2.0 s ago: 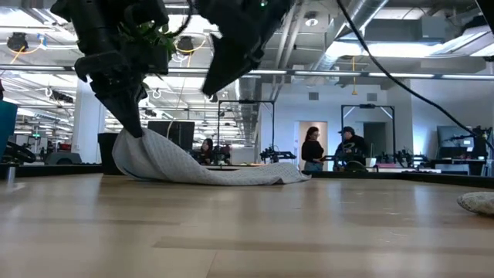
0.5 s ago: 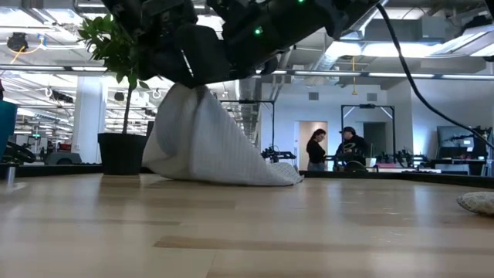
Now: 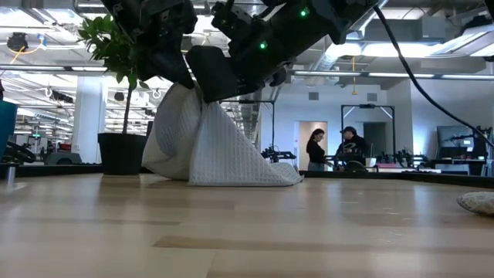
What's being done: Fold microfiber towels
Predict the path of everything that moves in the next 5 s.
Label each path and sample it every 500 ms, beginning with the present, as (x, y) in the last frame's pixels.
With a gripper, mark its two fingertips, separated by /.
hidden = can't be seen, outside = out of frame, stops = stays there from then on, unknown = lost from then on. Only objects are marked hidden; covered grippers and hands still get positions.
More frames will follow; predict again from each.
light grey waffle microfiber towel: (207, 148) (207, 148) (210, 141) (209, 141) (211, 140) (212, 134) (206, 137) (201, 140) (199, 141) (196, 142) (193, 143)
robot's left gripper: (193, 88)/(193, 88) (193, 87)/(193, 87) (198, 75)/(198, 75) (197, 76)/(197, 76) (201, 73)/(201, 73) (210, 53)/(210, 53) (208, 56)/(208, 56) (178, 82)/(178, 82) stops
robot's right gripper: (204, 100)/(213, 98) (213, 105)/(222, 103) (216, 115)/(225, 113) (209, 116)/(219, 116) (213, 119)/(222, 119) (217, 123)/(226, 123) (228, 132)/(229, 132) (231, 125)/(232, 125) (236, 108)/(238, 108) (223, 128)/(229, 129) (216, 128)/(228, 134)

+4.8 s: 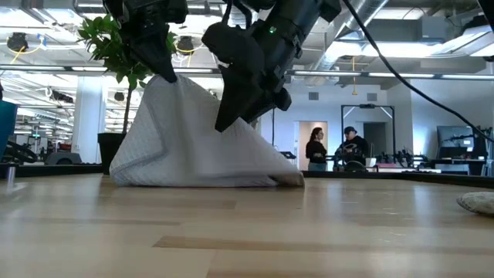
light grey waffle microfiber towel: (194, 143) (191, 143) (187, 143) (184, 143) (204, 161) (210, 164) stops
robot's left gripper: (175, 83)/(175, 83) (172, 84)/(172, 84) (178, 80)/(178, 80) (165, 80)/(165, 80) (154, 138)/(154, 138) (173, 142)/(173, 142) (175, 143)/(175, 143) stops
robot's right gripper: (218, 129)/(227, 133) (202, 112)/(215, 117) (187, 108)/(200, 112) (204, 153)/(215, 151) (225, 168)/(234, 163) (226, 168)/(234, 161) (206, 169)/(216, 164) (210, 170)/(220, 163) (211, 175)/(221, 168) (221, 181)/(230, 175) (237, 183)/(238, 182)

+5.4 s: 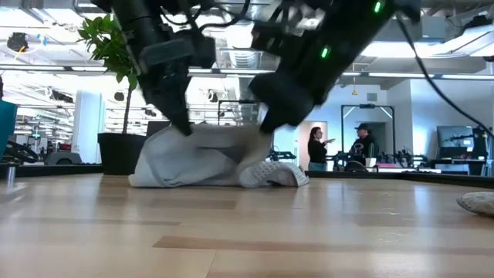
light grey waffle microfiber towel: (211, 159) (237, 132) (262, 104) (270, 87) (265, 95) (259, 127) (272, 144) (281, 148) (287, 151) (292, 153) (293, 154)
robot's left gripper: (186, 137)/(186, 137) (225, 59)/(225, 59) (237, 33)/(237, 33) (242, 11)/(242, 11) (230, 13)/(230, 13) (221, 63)/(221, 63) (224, 102)/(224, 102) (218, 123)/(218, 123) (217, 132)/(217, 132) (196, 137)/(200, 140) (197, 147)/(206, 151)
robot's right gripper: (264, 134)/(264, 134) (290, 58)/(290, 58) (297, 29)/(297, 29) (299, 15)/(299, 15) (301, 25)/(301, 25) (311, 80)/(311, 80) (341, 101)/(341, 101) (344, 100)/(344, 100) (341, 98)/(341, 98) (345, 105)/(345, 105) (341, 106)/(341, 106)

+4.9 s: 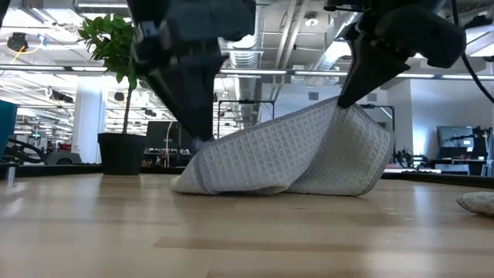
light grey waffle microfiber towel: (293, 154) (294, 154) (289, 153) (283, 152) (278, 151) (276, 151) (271, 151) (257, 148) (250, 142) (245, 126) (246, 102)
robot's left gripper: (201, 136)/(210, 139) (194, 140)/(202, 145) (198, 143)/(207, 150) (217, 153)/(229, 157) (205, 169)/(218, 172) (197, 182)/(203, 185) (181, 173)/(181, 173) (148, 160)/(148, 160) (134, 133)/(134, 133) (160, 87)/(160, 87) (192, 46)/(192, 46)
robot's right gripper: (341, 106)/(341, 106) (339, 107)/(339, 106) (316, 104)/(316, 104) (301, 100)/(302, 100) (296, 97)/(297, 97) (296, 96)/(296, 96) (297, 97)/(298, 97) (297, 98)/(297, 98) (296, 96)/(296, 96) (295, 77)/(296, 76) (296, 35)/(297, 35)

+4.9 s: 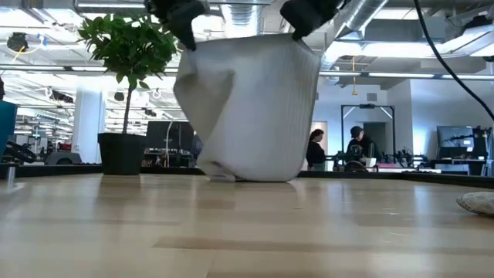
light grey waffle microfiber towel: (247, 104) (242, 91) (249, 87) (249, 96) (247, 110) (241, 127) (239, 141) (239, 149) (239, 152) (239, 155) (247, 159)
robot's left gripper: (185, 54)/(185, 54) (202, 13)/(202, 13) (205, 8)/(205, 8) (213, 24)/(213, 24) (204, 44)/(204, 44) (177, 77)/(177, 77) (157, 110)/(157, 110) (173, 122)/(173, 122) (184, 127)/(184, 127) (189, 126)/(189, 126) (188, 128)/(188, 128)
robot's right gripper: (297, 41)/(297, 41) (301, 12)/(301, 12) (300, 8)/(300, 8) (303, 20)/(303, 19) (311, 56)/(311, 56) (317, 78)/(317, 78) (326, 113)/(326, 113) (312, 122)/(312, 122) (300, 122)/(300, 122) (296, 118)/(296, 118) (286, 131)/(286, 131)

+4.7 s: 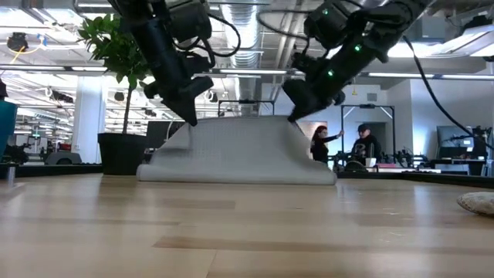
light grey waffle microfiber towel: (239, 156) (251, 162) (257, 167) (252, 172) (249, 175) (249, 175) (249, 175) (250, 175) (250, 175) (248, 171) (237, 166)
robot's left gripper: (188, 128)/(188, 128) (188, 128)/(188, 128) (178, 128)/(184, 130) (174, 133)/(181, 135) (147, 125)/(155, 129) (129, 117)/(138, 117) (130, 115)/(139, 116) stops
robot's right gripper: (292, 123)/(292, 123) (284, 137)/(285, 136) (291, 139)/(295, 137) (286, 136)/(294, 130) (288, 131)/(291, 123) (304, 175)/(302, 167) (324, 186)/(323, 178) (325, 186)/(325, 184) (320, 181)/(320, 181) (293, 155)/(293, 155) (258, 124)/(258, 124)

